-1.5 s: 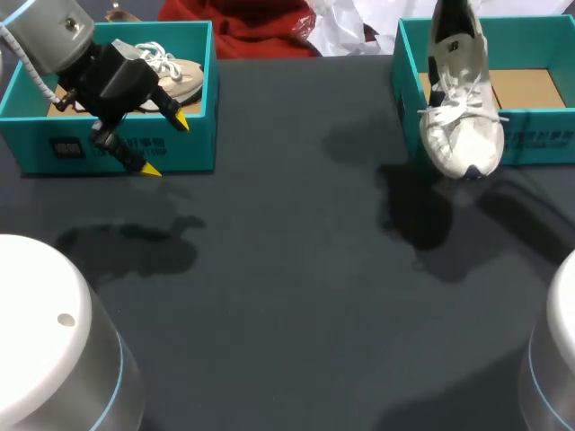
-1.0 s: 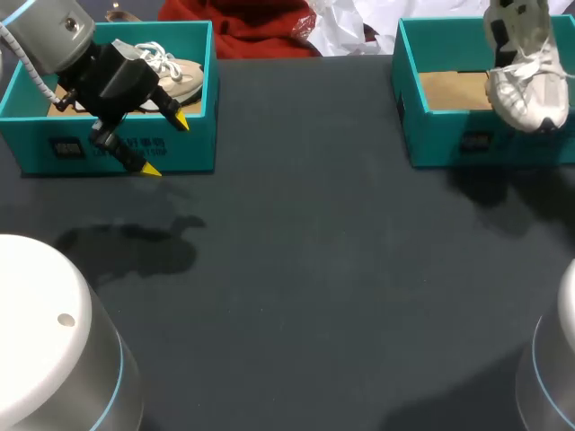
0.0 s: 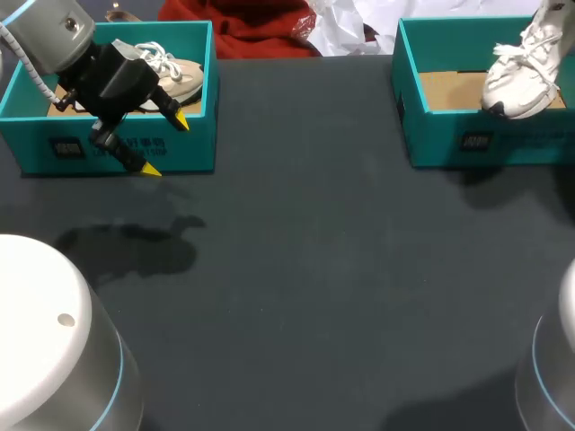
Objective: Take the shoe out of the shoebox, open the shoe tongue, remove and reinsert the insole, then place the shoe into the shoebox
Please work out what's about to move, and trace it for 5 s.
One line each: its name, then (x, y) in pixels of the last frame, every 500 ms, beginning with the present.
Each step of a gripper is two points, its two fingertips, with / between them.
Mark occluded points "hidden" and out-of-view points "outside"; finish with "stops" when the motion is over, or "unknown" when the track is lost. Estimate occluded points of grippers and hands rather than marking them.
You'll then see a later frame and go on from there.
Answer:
white sneaker: (532, 58) (523, 51) (513, 44) (506, 41) (506, 52) (506, 64) (506, 73) (507, 81) (507, 90) (505, 98) (503, 106)
robot's right gripper: outside outside outside outside outside outside outside outside outside outside (566, 112)/outside

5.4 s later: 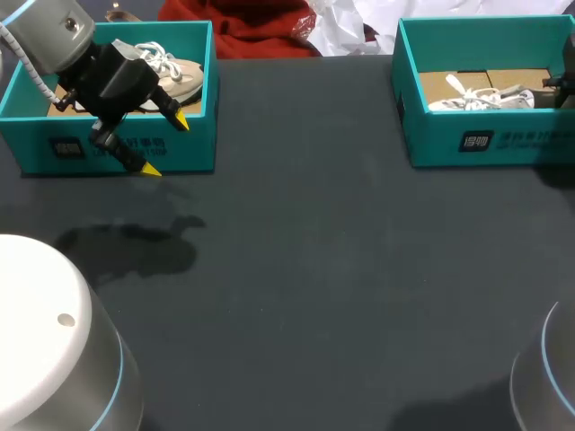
robot's left gripper: (182, 134)/(158, 175) (182, 134)/(158, 175) (182, 134)/(158, 175) (182, 134)/(158, 175) (182, 134)/(158, 175) (182, 134)/(158, 175) (182, 134)/(158, 175) (182, 134)/(158, 175) (182, 134)/(158, 175) (153, 88)/(119, 126) (133, 68)/(90, 99)
robot's right gripper: (562, 118)/(573, 118) (560, 121)/(571, 120) (560, 119)/(573, 119) (555, 116)/outside (543, 111)/outside (545, 81)/outside (545, 68)/outside (526, 83)/outside (511, 101)/(565, 101) stops

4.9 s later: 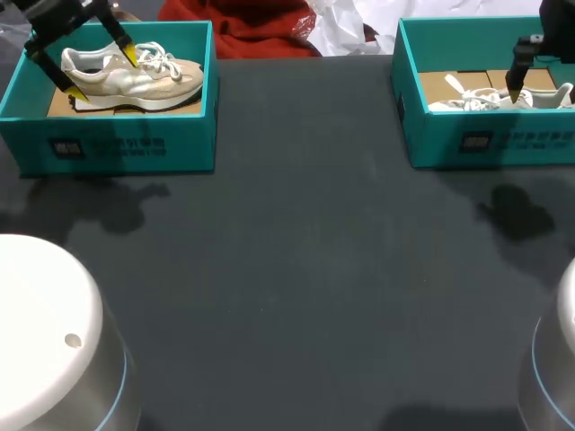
robot's left gripper: (132, 69)/(89, 100) (115, 57)/(71, 80) (107, 43)/(59, 56) (86, 30)/(40, 37) (86, 31)/(41, 36) (83, 47)/(41, 48) (87, 63)/(46, 62) (89, 69)/(48, 70) (94, 76)/(54, 77) (94, 83)/(56, 85) (89, 81)/(54, 83)

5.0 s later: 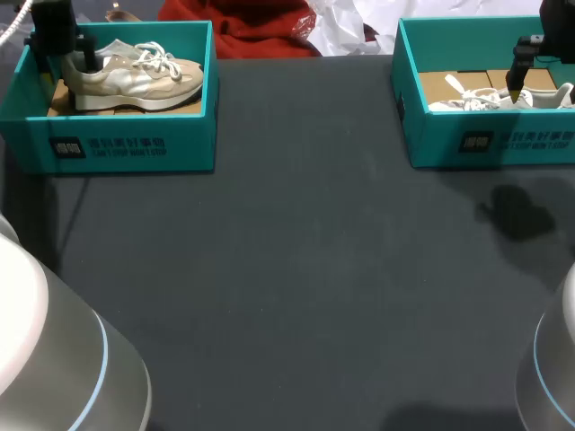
beige sneaker: (131, 77) (132, 76) (129, 68) (125, 53) (121, 39) (119, 23) (124, 5) (147, 1) (178, 15) (213, 43) (249, 78)
robot's left gripper: (89, 81)/(54, 83) (75, 82)/(66, 82) (68, 80)/(60, 80) (62, 63)/(55, 63) (56, 53)/(49, 53) (50, 36)/(42, 36) (47, 8)/(38, 8) outside (91, 16)/(81, 15) (120, 47)/(110, 46) (153, 81)/(143, 79)

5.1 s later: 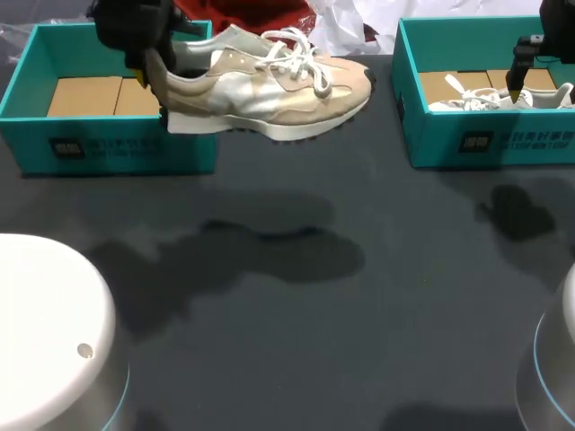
beige sneaker: (256, 85) (293, 142) (306, 185) (321, 230) (331, 259) (332, 275) stops
robot's left gripper: (160, 89)/(149, 87) (193, 133)/(183, 131) (207, 182)/(197, 179) (227, 227)/(218, 225) (241, 257)/(232, 255) (246, 265)/(237, 263) (245, 268)/(236, 266) (266, 261)/(230, 254) (256, 226)/(202, 231) (224, 214)/(171, 233) (208, 198)/(163, 231)

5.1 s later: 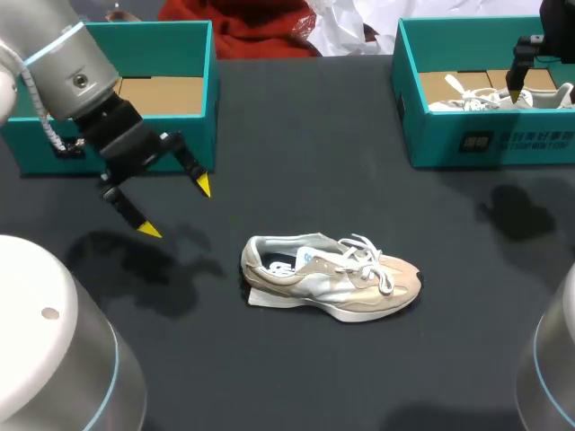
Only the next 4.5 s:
robot's left gripper: (204, 199)/(161, 234) (196, 195)/(167, 237) (184, 212)/(164, 252) (182, 224)/(165, 265) (173, 242)/(161, 281) (175, 246)/(163, 285) (183, 245)/(175, 284) (201, 247)/(196, 285) (222, 248)/(217, 286) (236, 251)/(231, 290)

